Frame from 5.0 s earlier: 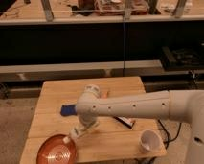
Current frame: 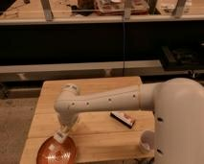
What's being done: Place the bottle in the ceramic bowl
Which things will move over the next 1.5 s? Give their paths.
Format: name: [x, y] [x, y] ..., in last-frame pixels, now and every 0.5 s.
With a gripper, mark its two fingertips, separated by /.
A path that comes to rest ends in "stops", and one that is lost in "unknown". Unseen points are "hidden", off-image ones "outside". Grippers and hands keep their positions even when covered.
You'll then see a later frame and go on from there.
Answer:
small white bottle: [59, 138] [56, 142] [52, 149] [54, 154]
robot's right gripper: [67, 129]/[64, 127] [63, 129]/[61, 129] [54, 137]/[52, 137] [58, 143]/[42, 149]

